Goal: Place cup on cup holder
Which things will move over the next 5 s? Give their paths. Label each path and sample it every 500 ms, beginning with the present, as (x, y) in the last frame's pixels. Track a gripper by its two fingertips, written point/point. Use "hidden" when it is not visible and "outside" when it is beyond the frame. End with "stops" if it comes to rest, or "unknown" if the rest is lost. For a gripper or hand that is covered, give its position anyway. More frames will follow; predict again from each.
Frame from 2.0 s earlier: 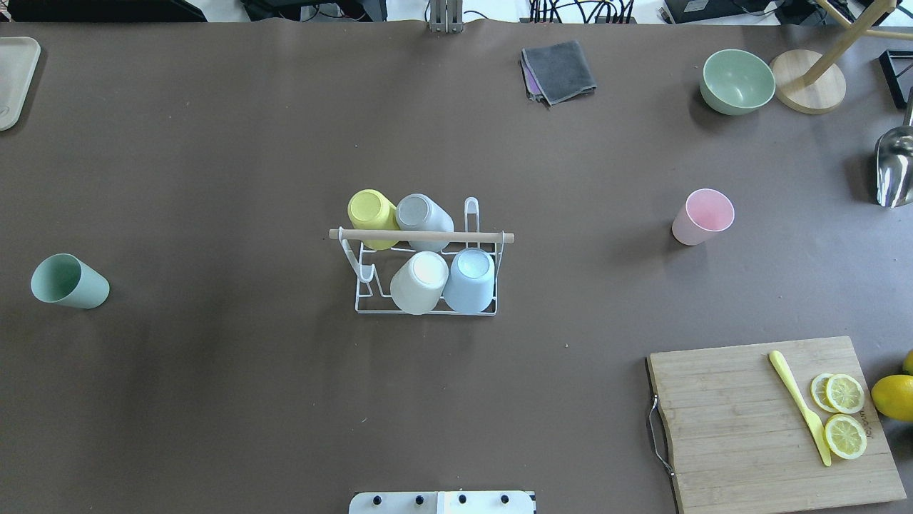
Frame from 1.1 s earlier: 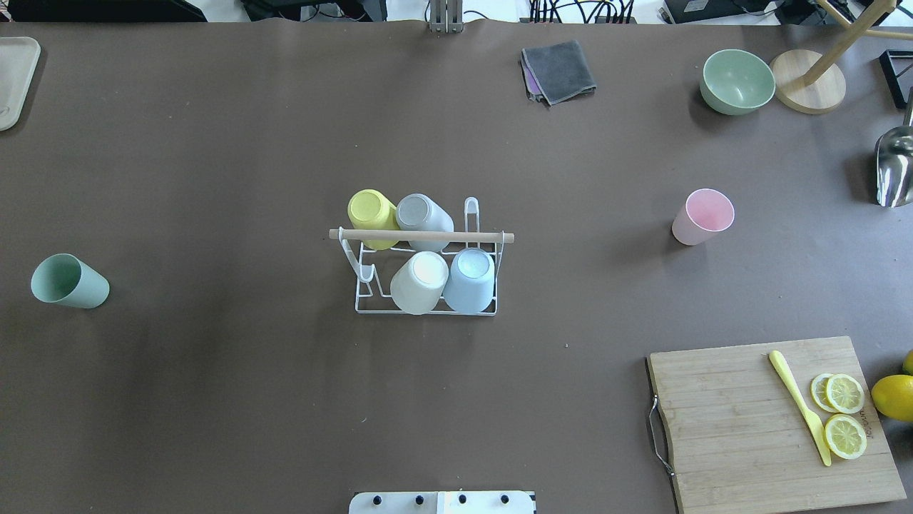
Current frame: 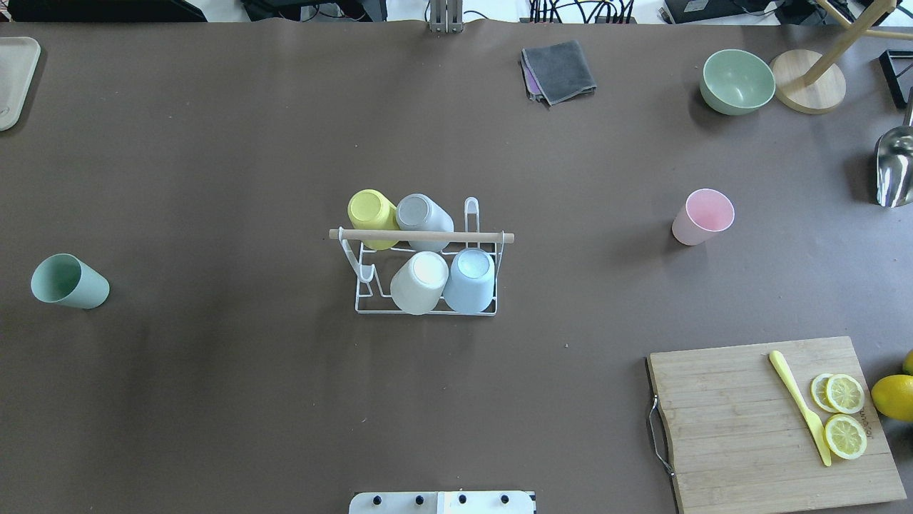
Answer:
robot's left gripper: outside outside outside outside outside outside outside/(39, 147) (25, 135)/(80, 149) (45, 156)/(95, 174) (38, 171)/(83, 191) (46, 182)/(90, 202)
robot's right gripper: outside outside outside (895, 165)/outside (821, 172)/(876, 151) (756, 173)/(807, 143) (706, 166)/(751, 131) (671, 180)/(706, 142) (656, 201)/(680, 159) (652, 223)/(666, 178) (659, 234)/(664, 189)

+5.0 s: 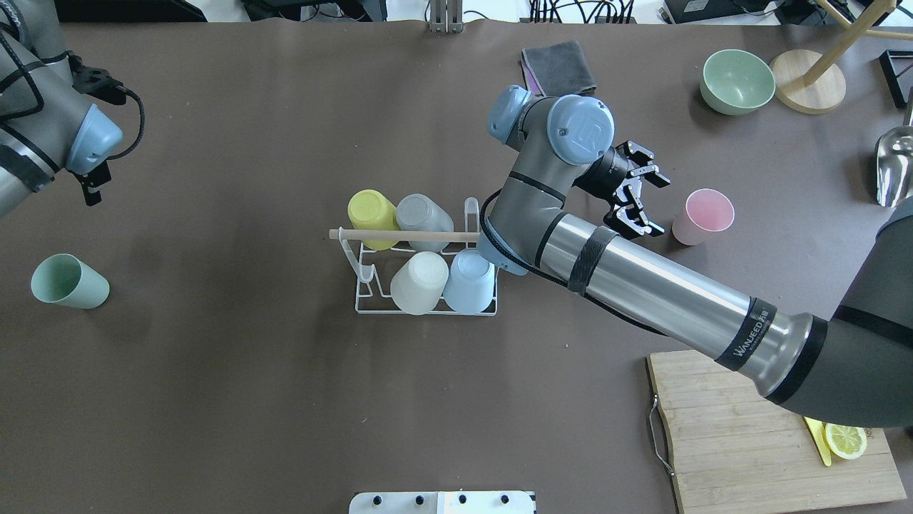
robot's left gripper: (47, 182)/(91, 202) (62, 209)/(105, 228) (68, 232)/(111, 251) (66, 241)/(107, 260) (68, 244)/(109, 263) (73, 256)/(113, 276) (72, 264)/(111, 285) (70, 267)/(109, 290) (67, 272)/(105, 294) (68, 277)/(106, 299) (63, 278)/(101, 301)
robot's right gripper: (659, 234)/(664, 189) (663, 240)/(665, 195) (668, 239)/(668, 195) (675, 219)/(677, 175) (690, 217)/(692, 172) (684, 222)/(687, 178) (682, 230)/(685, 186) (685, 236)/(688, 192) (686, 241)/(688, 198) (689, 246)/(691, 202) (693, 248)/(695, 205)

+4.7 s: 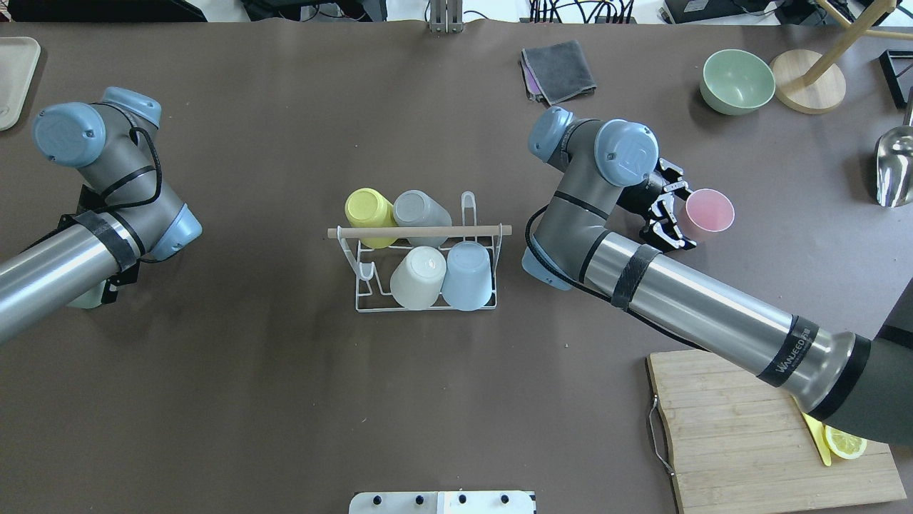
mint green cup: (70, 281) (70, 281) (69, 281) (67, 281) (65, 279) (63, 277) hidden hidden hidden hidden (57, 154)
pink cup: (703, 217) (703, 217) (706, 216) (708, 216) (713, 216) (717, 217) (720, 217) (722, 217) (722, 218) (723, 216) (743, 194)
robot's left gripper: (67, 278)/(104, 301) (61, 277)/(99, 302) (61, 278)/(98, 302) (60, 279)/(97, 303) (62, 286)/(89, 304) (45, 276)/(73, 296) (11, 247)/(41, 267) outside/(13, 233) outside/(9, 204) outside/(23, 187) (45, 142)/(71, 173)
robot's right gripper: (691, 247)/(693, 204) (695, 248)/(697, 205) (702, 248)/(703, 205) (709, 250)/(710, 207) (714, 250)/(715, 207) (719, 252)/(719, 208) (722, 252)/(722, 209) (724, 253)/(725, 210) (726, 253)/(726, 212) (725, 246)/(725, 212) (741, 224)/(742, 190)

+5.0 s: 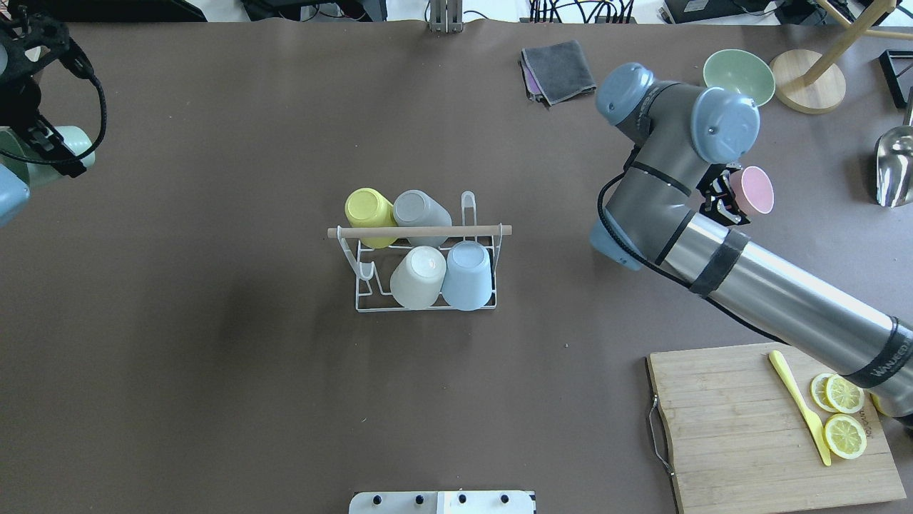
mint green cup: (57, 154) (135, 161) (212, 170) (243, 177) (257, 199) (288, 235) (323, 298) (313, 355) (309, 347) (326, 313) (342, 274)
pink cup: (743, 193) (777, 189) (806, 186) (785, 187) (757, 169) (733, 154) (719, 142) (719, 126) (709, 114) (667, 110) (603, 102)
robot's left gripper: (47, 141)/(73, 172) (123, 129)/(147, 160) (215, 150)/(231, 186) (253, 156)/(267, 196) (255, 162)/(265, 208) (307, 210)/(325, 257) (339, 263)/(364, 312) (317, 320)/(347, 368) (313, 307)/(345, 353) (330, 272)/(365, 314) (340, 236)/(377, 275)
robot's right gripper: (742, 223)/(744, 189) (790, 211)/(795, 175) (813, 219)/(815, 185) (784, 218)/(777, 184) (753, 198)/(739, 163) (733, 190)/(719, 153) (708, 173)/(697, 136) (707, 160)/(699, 121) (689, 144)/(685, 102) (623, 142)/(629, 101) (562, 129)/(574, 92)

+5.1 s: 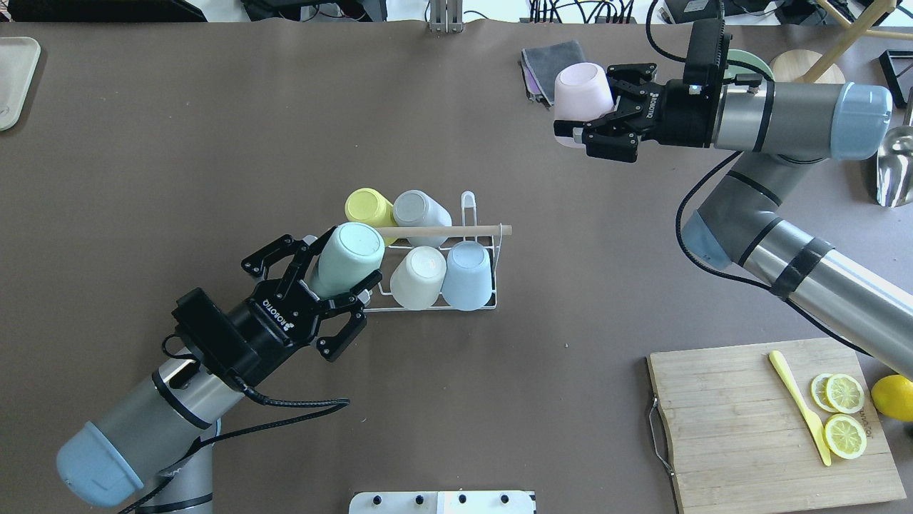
mint green cup: (347, 261) (359, 260) (364, 258) (364, 256) (364, 253) (364, 252) (364, 253) (365, 265) (365, 274) stops
pink cup: (583, 99) (549, 97) (511, 114) (485, 136) (471, 154) (466, 163) (474, 162) (481, 166) (474, 161) (463, 163) (461, 168)
robot's left gripper: (343, 233)/(379, 271) (358, 232)/(393, 269) (360, 230)/(395, 266) (361, 224)/(396, 260) (361, 222)/(395, 257) (360, 225)/(393, 259) (359, 228)/(393, 261) (358, 230)/(392, 263) (345, 228)/(391, 273) (345, 222)/(392, 269) (347, 162)/(397, 218)
robot's right gripper: (553, 125)/(566, 89) (520, 108)/(535, 75) (469, 141)/(488, 101) (444, 167)/(464, 125) (435, 182)/(453, 140) (439, 184)/(455, 143) (452, 192)/(461, 148) (462, 201)/(464, 157) (453, 186)/(455, 142) (439, 192)/(443, 148) (439, 195)/(444, 153)

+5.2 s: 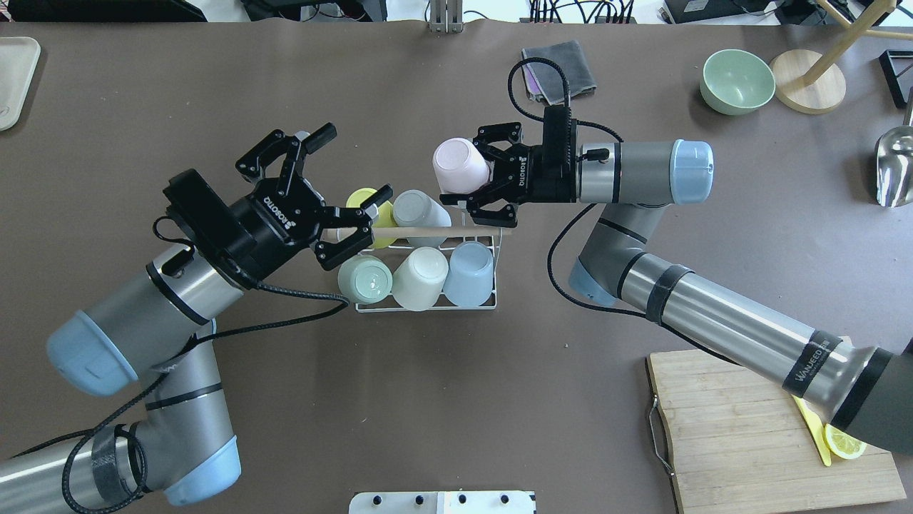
pink cup: (461, 168) (458, 173) (456, 180) (458, 181) (458, 179) (457, 175) (457, 172) (461, 191) (466, 210) stops
robot's left gripper: (338, 131)/(390, 187) (263, 14)/(325, 67) outside/(256, 24) outside/(193, 42) (90, 59)/(146, 101) (17, 128)/(71, 160) outside outside outside outside outside
robot's right gripper: (439, 196)/(444, 154) (434, 205)/(439, 163) (435, 208)/(440, 166) (437, 209)/(442, 167) (437, 207)/(442, 164) (437, 200)/(442, 158) (435, 199)/(441, 157) (439, 206)/(446, 151) (442, 204)/(450, 148) (459, 172)/(468, 118) (480, 148)/(495, 102)

